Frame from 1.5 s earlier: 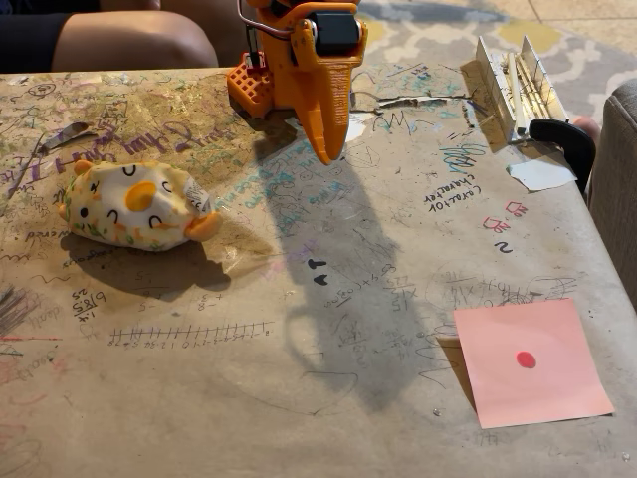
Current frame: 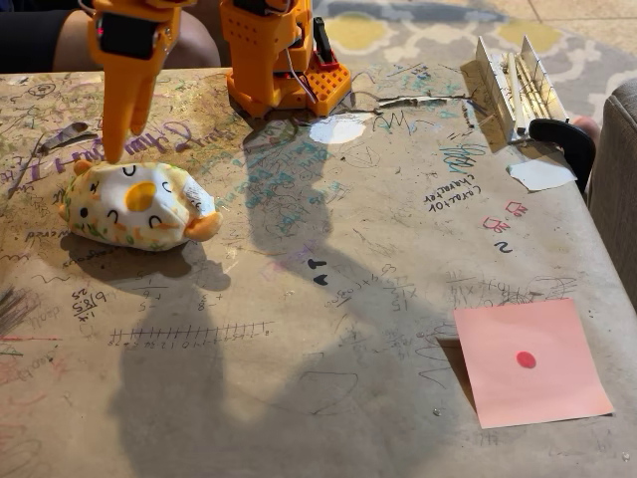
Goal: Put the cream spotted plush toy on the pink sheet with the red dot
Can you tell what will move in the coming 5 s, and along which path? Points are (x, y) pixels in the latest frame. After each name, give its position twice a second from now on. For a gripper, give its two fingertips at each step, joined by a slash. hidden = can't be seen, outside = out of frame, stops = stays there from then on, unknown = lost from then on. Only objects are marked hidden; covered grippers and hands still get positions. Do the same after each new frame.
cream spotted plush toy: (137, 206) (138, 207) (138, 207) (136, 198) hidden hidden hidden hidden (502, 379) stops
orange robot gripper: (112, 163)/(135, 134) (110, 186)/(132, 151) (107, 208)/(129, 167) (126, 200)/(136, 177) outside outside outside outside (345, 84)/(392, 45) (284, 126)/(292, 119) (270, 154)/(277, 147)

